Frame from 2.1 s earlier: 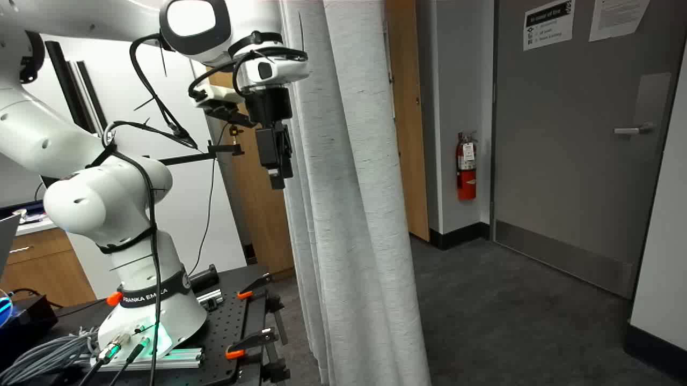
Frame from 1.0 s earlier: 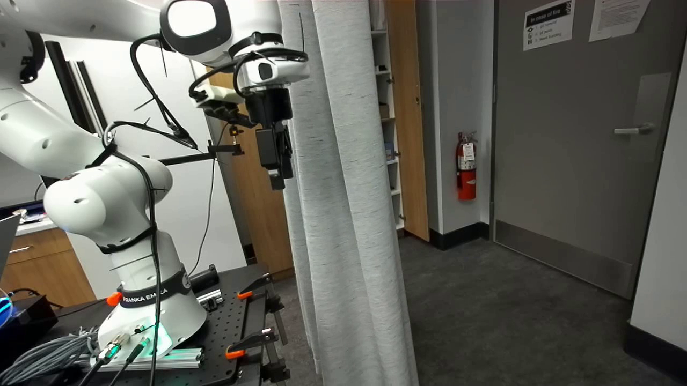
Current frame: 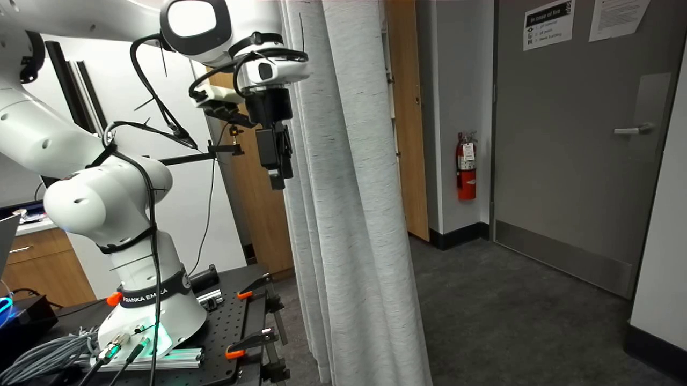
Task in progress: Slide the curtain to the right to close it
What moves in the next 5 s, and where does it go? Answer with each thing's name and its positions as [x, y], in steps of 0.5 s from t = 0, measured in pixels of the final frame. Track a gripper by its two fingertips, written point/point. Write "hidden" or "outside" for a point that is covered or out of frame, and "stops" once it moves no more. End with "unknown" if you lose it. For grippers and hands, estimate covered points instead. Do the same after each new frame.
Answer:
gripper: [279, 188]/[288, 179] [279, 188]/[288, 179] [279, 188]/[288, 179] [283, 185]/[291, 176] [327, 134]/[330, 128] [356, 80]/[353, 75] [357, 79]/[354, 73] [361, 71]/[358, 66] [374, 16]/[363, 15] outside outside

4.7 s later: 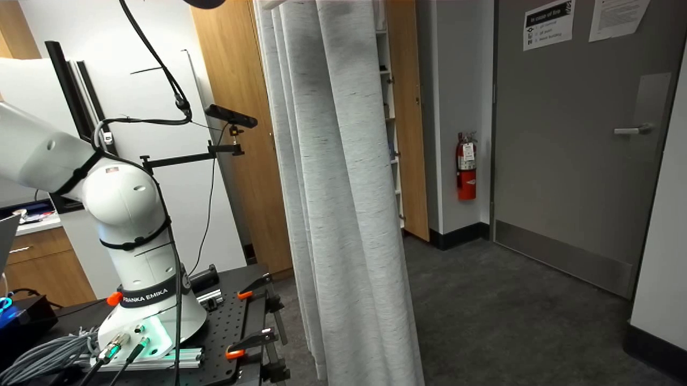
light grey curtain: [345, 192] [346, 192] [347, 192] [345, 192] [343, 192] [343, 192] [344, 192] [347, 192] [350, 191] [357, 191] [368, 191]
gripper: outside outside outside outside outside outside outside outside/[306, 1] outside outside outside

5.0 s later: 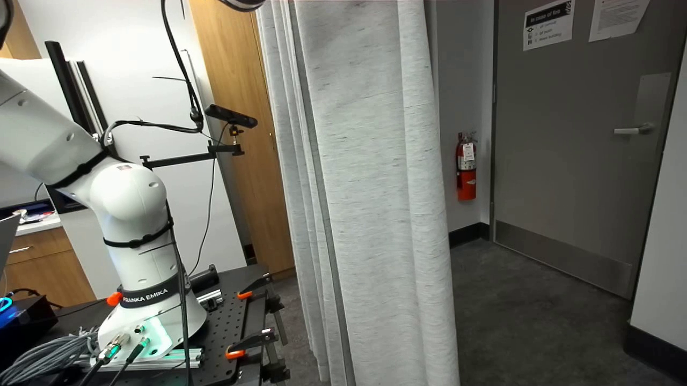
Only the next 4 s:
light grey curtain: [368, 191] [403, 191] [460, 191] [481, 191] stops

